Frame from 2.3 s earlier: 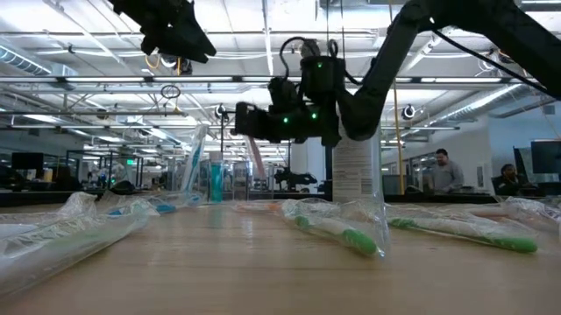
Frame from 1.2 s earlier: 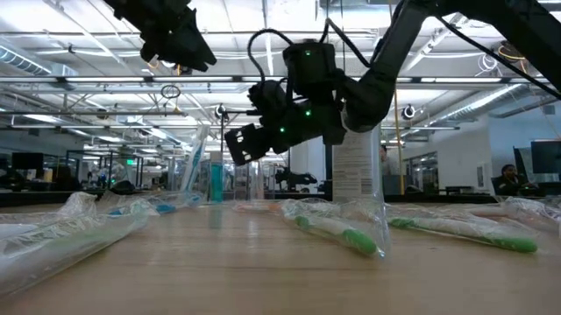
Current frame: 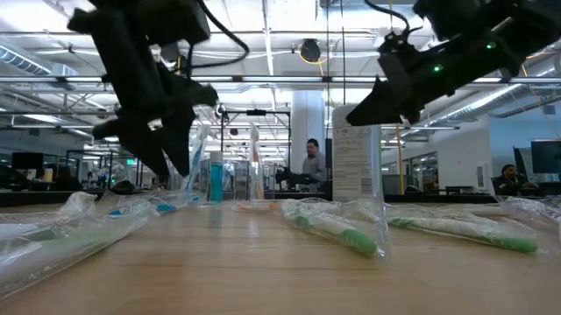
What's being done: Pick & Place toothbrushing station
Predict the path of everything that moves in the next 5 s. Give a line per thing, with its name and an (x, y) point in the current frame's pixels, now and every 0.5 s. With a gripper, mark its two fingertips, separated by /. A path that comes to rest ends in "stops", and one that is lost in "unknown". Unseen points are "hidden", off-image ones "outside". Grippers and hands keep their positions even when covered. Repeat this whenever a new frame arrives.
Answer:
wrapped blue toothbrush: (151, 207) (145, 205) (162, 177) (190, 103) (209, 71) (225, 82) (242, 97) (258, 118) (267, 143) (256, 151) (259, 160)
wrapped orange toothbrush: (282, 207) (282, 207) (319, 211) (344, 213) stops
robot's left gripper: (169, 180)/(187, 177) (167, 217)/(179, 217) (196, 197)/(197, 196) (219, 51)/(219, 51) (207, 75)/(208, 75) (229, 63)/(229, 63) (241, 78)/(241, 78) (267, 96)/(267, 95) (265, 99)/(265, 99) (257, 114)/(258, 114) (256, 133)/(258, 133)

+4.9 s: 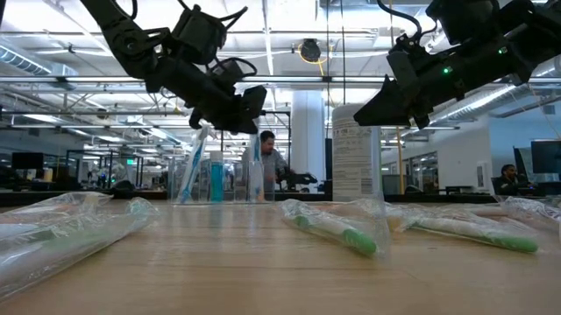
wrapped orange toothbrush: (51, 210) (51, 210) (51, 210) (51, 210) (51, 210) (51, 208) (99, 174) (160, 133) (203, 76) (200, 133) (190, 148)
robot's left gripper: (255, 131)/(257, 130) (252, 141)/(254, 141) (249, 103)/(257, 100) (207, 98)/(214, 90) (109, 152)/(116, 147) (68, 208)/(84, 202) (99, 204)/(102, 203) (189, 115)/(189, 114) (209, 60)/(209, 60) (207, 105)/(207, 105) (201, 115)/(201, 115)
robot's right gripper: (355, 118)/(359, 122) (355, 118)/(359, 122) (355, 118)/(359, 122) (355, 118)/(358, 122) (346, 89)/(349, 93) (345, 86)/(349, 89) (348, 99)/(352, 104) (354, 118)/(358, 123) stops

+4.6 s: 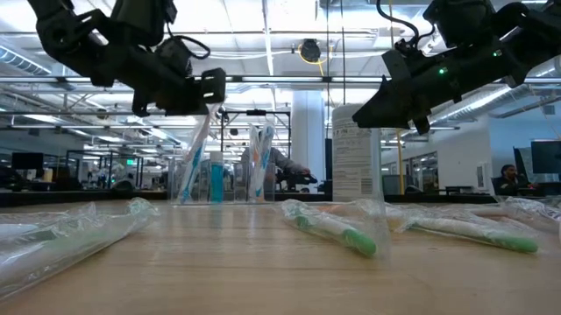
wrapped orange toothbrush: (199, 139) (188, 151) (181, 158) (193, 158) stops
robot's left gripper: (208, 110)/(208, 110) (195, 120)/(196, 120) (188, 128)/(188, 128) (192, 149)/(195, 149) (193, 143)/(203, 142) (179, 144)/(189, 141) (178, 81)/(178, 61) (158, 19)/outside (6, 92)/(14, 68) outside outside
robot's right gripper: (354, 119)/(359, 124) (354, 119)/(359, 124) (354, 119)/(358, 124) (354, 119)/(358, 124) (354, 119)/(358, 124) (349, 106)/(354, 112) (346, 95)/(350, 100) (346, 95)/(350, 101) (346, 102)/(350, 109) (347, 97)/(350, 105) (347, 96)/(350, 104)

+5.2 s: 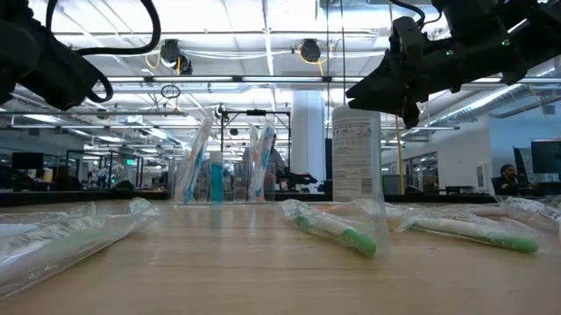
robot's left gripper: outside outside outside outside (33, 210)/(36, 210) (36, 213)/(35, 213) (94, 208)/(95, 207) (106, 204)/(105, 206) (91, 199)/(90, 202) (12, 192)/(27, 195) (6, 199)/(13, 206)

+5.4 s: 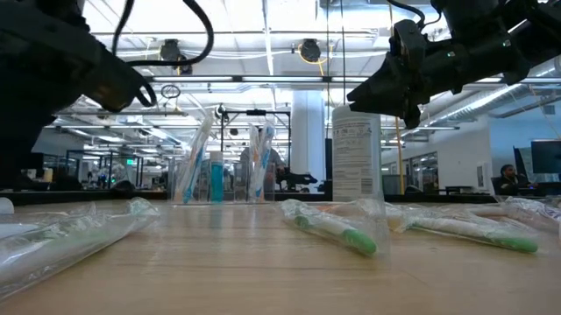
small blue mouthwash bottle: (2, 208) (2, 208) (2, 208) hidden hidden hidden hidden (57, 165) (194, 99) (238, 120) (242, 145)
robot's left gripper: outside/(1, 185) outside outside/(2, 191) outside outside outside outside (96, 163)/(101, 159) (210, 72)/(219, 70) (240, 104)/(250, 104) (243, 130)/(252, 131)

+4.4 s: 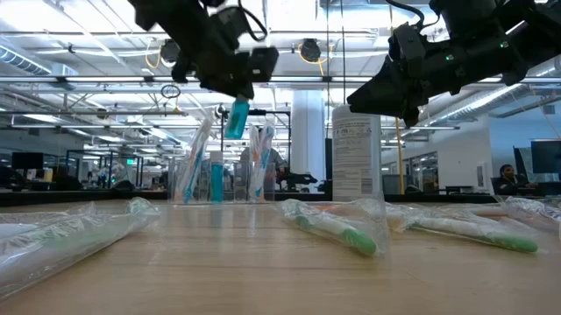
wrapped orange toothbrush: (256, 164) (261, 164) (267, 165) stops
wrapped blue toothbrush: (262, 160) (268, 161) (273, 162) stops
wrapped orange toothbrush: (194, 157) (200, 159) (205, 160) stops
small blue mouthwash bottle: (238, 116) (241, 140) (245, 164) (248, 175) (250, 177) (251, 178) (251, 178) (249, 177) (242, 177) stops
clear acrylic holder: (222, 181) (228, 181) (235, 180) stops
wrapped blue toothbrush: (195, 164) (203, 165) (210, 165) stops
small blue mouthwash bottle: (216, 177) (220, 176) (224, 176) stops
robot's left gripper: (242, 96)/(251, 96) (241, 124)/(251, 126) (247, 145)/(256, 147) (251, 157)/(264, 160) (261, 147)/(277, 151) (260, 113)/(275, 115) (261, 144)/(275, 147) (247, 154)/(261, 158) (225, 145)/(238, 150) (227, 106)/(239, 107) (213, 73)/(222, 72)
robot's right gripper: (348, 101)/(350, 108) (347, 106)/(350, 112) (348, 108)/(351, 114) (348, 109)/(351, 115) (348, 109)/(351, 115) (350, 115)/(353, 121) (349, 113)/(353, 119) (350, 114)/(353, 120) (350, 116)/(354, 122) (350, 116)/(354, 122) (342, 89)/(344, 98)

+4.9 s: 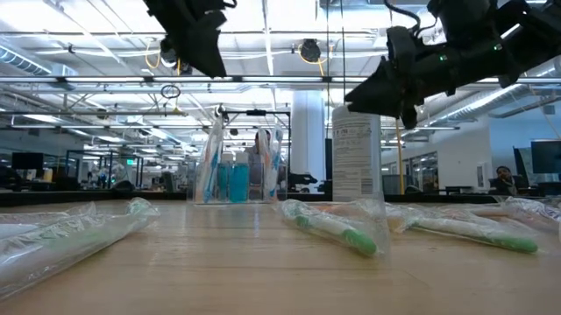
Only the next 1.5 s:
robot's left gripper: (215, 77)/(225, 76) (215, 69)/(225, 68) (213, 64)/(222, 62) (219, 61)/(226, 55)
robot's right gripper: (345, 99)/(348, 107) (313, 77)/(315, 88) (285, 83)/(289, 92) (311, 134)/(315, 140)

